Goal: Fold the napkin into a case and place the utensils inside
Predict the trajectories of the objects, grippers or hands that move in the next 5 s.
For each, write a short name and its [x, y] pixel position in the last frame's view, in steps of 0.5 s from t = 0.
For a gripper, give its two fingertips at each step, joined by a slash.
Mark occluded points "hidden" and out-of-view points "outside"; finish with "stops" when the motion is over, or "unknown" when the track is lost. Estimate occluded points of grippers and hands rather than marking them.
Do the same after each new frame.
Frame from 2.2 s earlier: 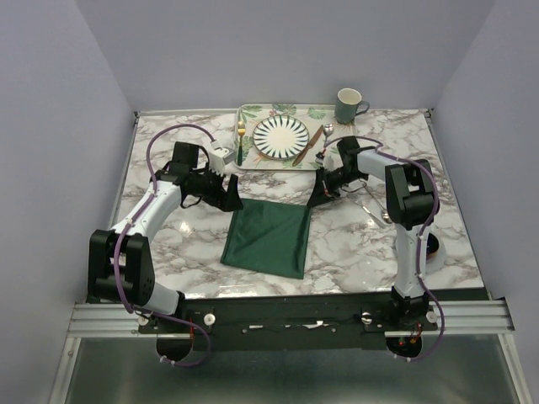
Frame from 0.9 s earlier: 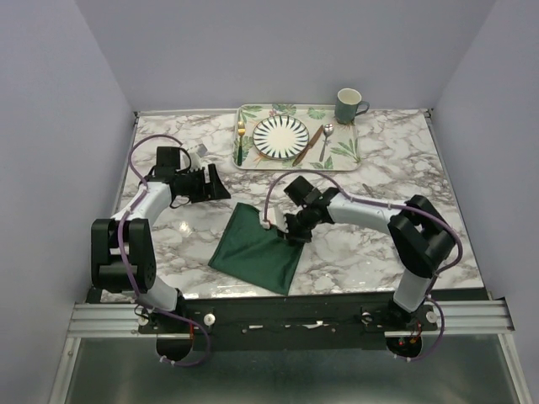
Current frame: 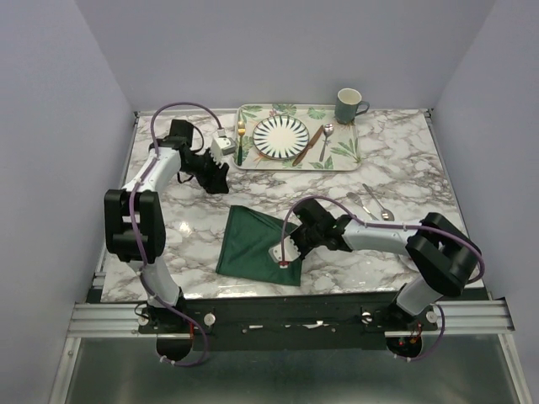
dark green napkin: [260, 247] [261, 247] [265, 242] [268, 237] [269, 240] [268, 244] [269, 232] [269, 228] [266, 233] [271, 227] [271, 227]
robot's left gripper: [223, 181]/[229, 191] [242, 198]/[241, 211] [243, 206]/[243, 212] [245, 202]/[245, 202] [245, 200]/[245, 200] [245, 228]/[245, 228] [246, 218]/[246, 218] [245, 211]/[245, 211] stops
robot's right gripper: [292, 238]/[292, 238] [293, 237]/[293, 237] [293, 237]/[293, 237] [300, 226]/[300, 226] [303, 219]/[303, 219] [308, 235]/[308, 235] [308, 220]/[308, 220] [304, 205]/[304, 205] [304, 229]/[304, 229] [303, 204]/[303, 204] [302, 229]/[302, 229]

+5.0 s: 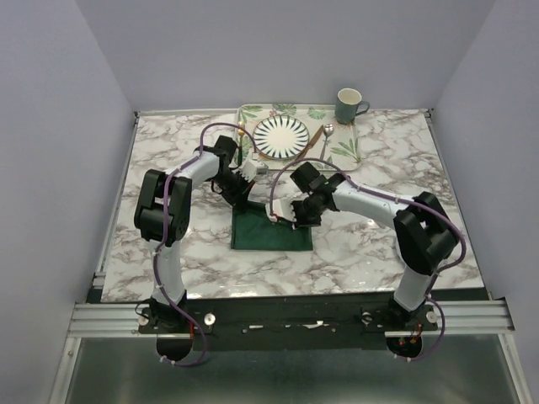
robot's left gripper: [245, 212]/[245, 212] [243, 213]/[243, 213] [244, 208]/[244, 208] [245, 218]/[245, 218] [245, 219]/[245, 219] [244, 220]/[245, 221] [249, 202]/[254, 205] [270, 204]/[271, 204] [270, 208]/[270, 208] [254, 193]/[258, 192] [253, 207]/[257, 206]
robot's right gripper: [301, 226]/[301, 226] [304, 220]/[304, 220] [305, 206]/[305, 206] [306, 211]/[306, 211] [307, 211]/[307, 211] [307, 215]/[307, 215] [310, 220]/[310, 220] [310, 220]/[310, 220] [310, 223]/[310, 223] [310, 226]/[310, 226] [306, 222]/[306, 222]

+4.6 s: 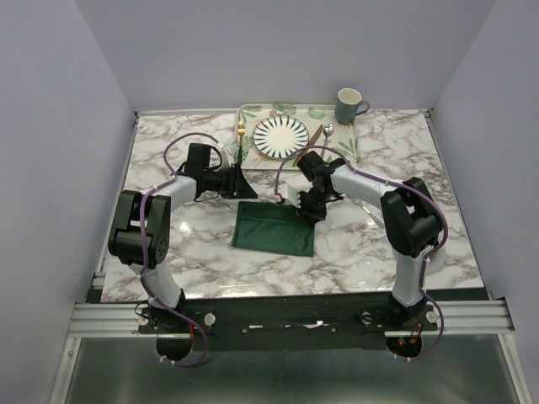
robot's left gripper: [254, 196]/[257, 196] [254, 206]/[257, 206] [272, 199]/[274, 199] [300, 202]/[301, 201] [299, 211]/[300, 210] stops
robot's right gripper: [309, 224]/[309, 224] [308, 230]/[308, 230] [309, 229]/[309, 229] [308, 227]/[308, 227] [307, 224]/[307, 224] [307, 218]/[307, 211] [298, 205]/[301, 202] [300, 219]/[305, 217] [304, 218]/[307, 217] [310, 218]/[310, 218] [305, 217]/[311, 217]

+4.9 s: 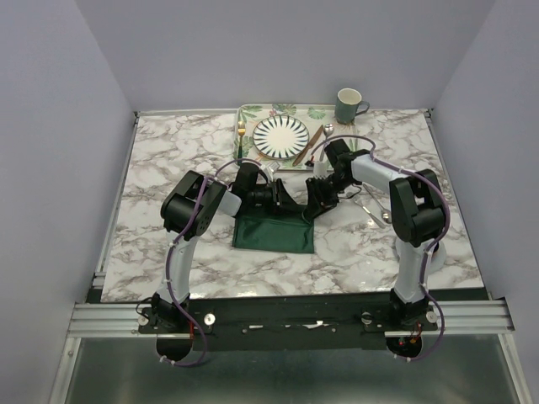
robot's left gripper: [298, 211]/[301, 209] [298, 211]/[300, 209] [298, 211]/[300, 209] [298, 211]/[300, 209] [298, 211]/[300, 209] [297, 210]/[301, 206] [297, 208]/[300, 204] [289, 201]/[292, 197] [261, 202]/[264, 197] [290, 185]/[290, 185] [288, 212]/[288, 212]

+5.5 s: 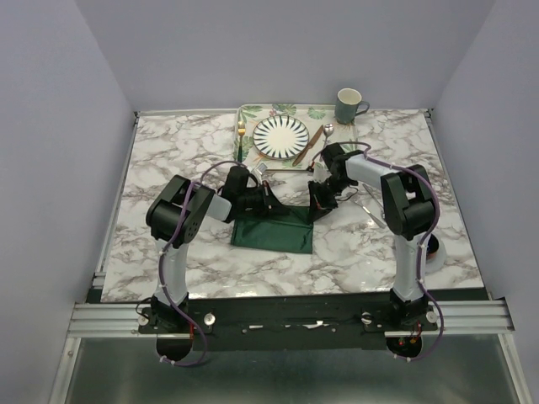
robot's left gripper: [288, 210]/[288, 210] [296, 199]/[296, 199] [302, 203]/[302, 203] [302, 202]/[302, 202] [302, 202]/[302, 202] [291, 201]/[293, 198] [265, 203]/[267, 200] [244, 209]/[247, 206] [244, 205]/[245, 204] [265, 216]/[265, 216] [264, 219]/[265, 219]
robot's right gripper: [309, 222]/[309, 222] [309, 221]/[309, 221] [308, 218]/[308, 218] [300, 197]/[305, 197] [301, 221]/[303, 222] [303, 222]/[304, 222] [303, 222]/[305, 222] [303, 222]/[304, 222] [304, 223]/[305, 223] [299, 204]/[301, 205] [300, 214]/[302, 215]

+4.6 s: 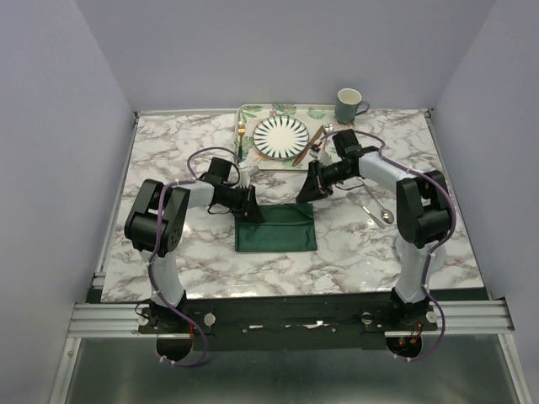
dark green napkin: [275, 227] [275, 227] [276, 227] [276, 228] [276, 228] [278, 231] [277, 230] [277, 231] [277, 231] [279, 239] [277, 233]
robot's left gripper: [264, 219]/[264, 219] [264, 219]/[265, 219] [258, 215]/[262, 222] [264, 248]/[263, 259] [269, 246]/[269, 246] [270, 248]/[270, 248] [268, 243]/[268, 246] [267, 245]/[266, 257] [272, 239]/[272, 242] [276, 253]/[276, 253] [274, 244]/[274, 244]
robot's right gripper: [297, 200]/[299, 201] [301, 215]/[303, 216] [302, 217]/[304, 218] [302, 218]/[304, 218] [303, 218]/[304, 219] [305, 222]/[306, 222] [305, 222]/[306, 223] [306, 222]/[307, 223] [305, 223]/[307, 223] [305, 226]/[306, 227] [306, 227]/[307, 227]

